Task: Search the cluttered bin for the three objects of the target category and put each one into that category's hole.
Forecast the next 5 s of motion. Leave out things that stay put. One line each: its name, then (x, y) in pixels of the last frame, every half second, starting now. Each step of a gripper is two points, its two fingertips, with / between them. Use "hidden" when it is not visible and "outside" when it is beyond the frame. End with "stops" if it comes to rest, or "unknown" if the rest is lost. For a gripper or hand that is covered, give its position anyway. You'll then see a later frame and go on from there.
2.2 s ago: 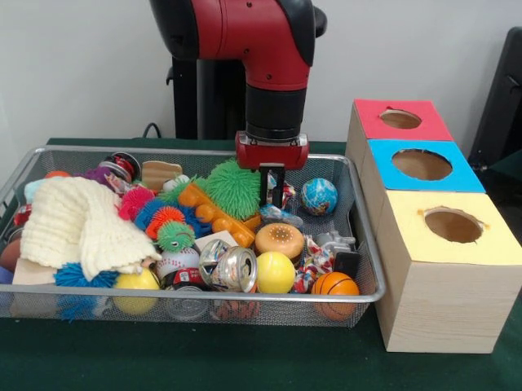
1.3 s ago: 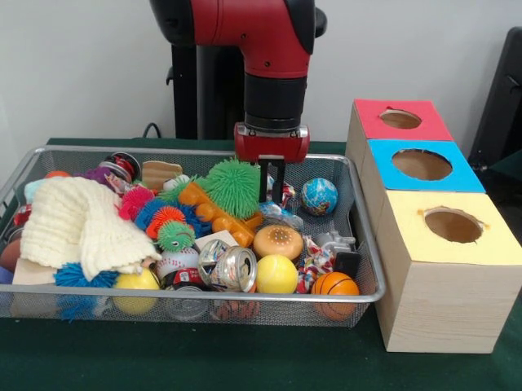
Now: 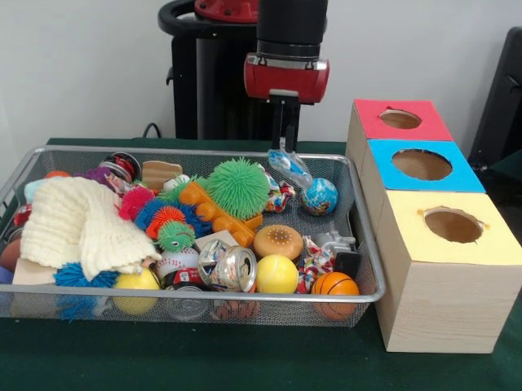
blue and clear plastic wrapper: (290, 167) (302, 161) (330, 151) (341, 137) (350, 127) (368, 130) (383, 139) (386, 148) stops
gripper: (279, 149)/(279, 149) (291, 145)/(291, 145) (320, 132)/(320, 132) (330, 117)/(330, 117) (338, 109)/(338, 109) (358, 112)/(358, 112) (370, 120)/(370, 120) (374, 129)/(374, 129) (381, 135)/(381, 135) (374, 134)/(374, 134) (375, 133)/(375, 133)

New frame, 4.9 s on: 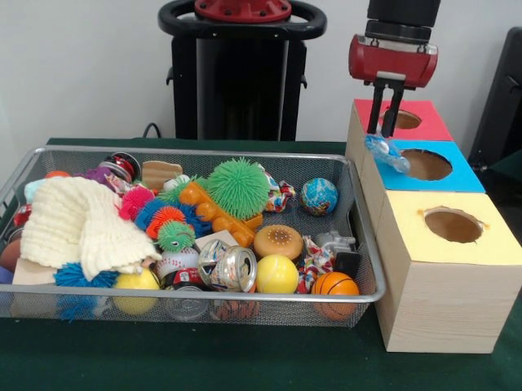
blue and clear plastic wrapper: (387, 152) (404, 144) (435, 140) (430, 143) (392, 151) (395, 148) (404, 143) (407, 143) (407, 151) (414, 159) hidden
gripper: (375, 133)/(375, 133) (393, 126)/(393, 126) (421, 122)/(421, 122) (410, 129)/(410, 129) (376, 135)/(376, 135) (391, 139)/(362, 134) (403, 137)/(375, 133) (406, 139)/(377, 135) (405, 160)/(376, 156) (413, 176)/(382, 172) (406, 166)/(374, 162)

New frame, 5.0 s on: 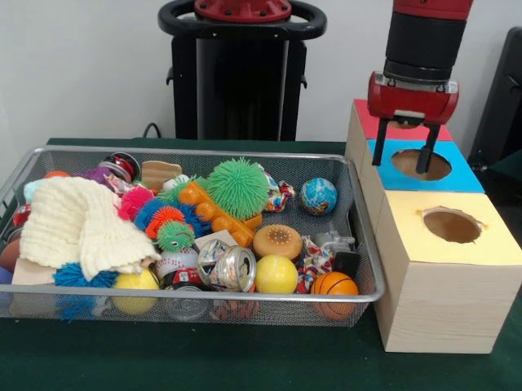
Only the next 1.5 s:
gripper: (407, 167)/(376, 163) (378, 154)/(346, 150) (396, 134)/(366, 134) (396, 117)/(368, 119)

